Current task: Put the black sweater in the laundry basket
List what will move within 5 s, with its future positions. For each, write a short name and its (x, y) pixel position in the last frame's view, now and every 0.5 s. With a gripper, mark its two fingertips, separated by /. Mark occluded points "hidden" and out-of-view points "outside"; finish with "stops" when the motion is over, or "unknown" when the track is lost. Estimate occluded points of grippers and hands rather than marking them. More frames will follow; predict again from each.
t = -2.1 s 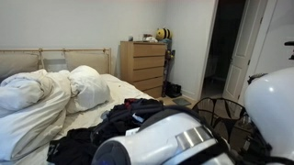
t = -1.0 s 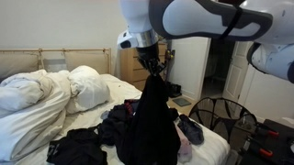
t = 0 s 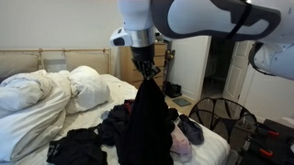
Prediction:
black sweater: (146, 133) (145, 139) (146, 143) (146, 127) (149, 120) (149, 122) (148, 108) (147, 86) (147, 66) (146, 48) (158, 39)
gripper: (146, 81)/(147, 82) (141, 101)/(143, 101) (143, 102)/(145, 104) (148, 71)/(149, 72) (152, 65)/(153, 66) (152, 68)/(153, 69) (151, 61)/(151, 62) (154, 17)/(154, 18) outside outside outside

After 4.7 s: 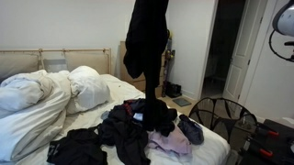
black sweater: (147, 41) (168, 37) (193, 36) (194, 39) (192, 40) (199, 51) (200, 54) (200, 54) (210, 51) (221, 51) (218, 52)

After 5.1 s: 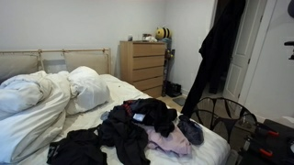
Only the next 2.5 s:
black sweater: (217, 52) (228, 54) (230, 55) (229, 55) (228, 58) (225, 66)
gripper: outside outside (245, 1)/(244, 1) (245, 1)/(244, 1) (244, 8)/(243, 8) (236, 21)/(236, 22)

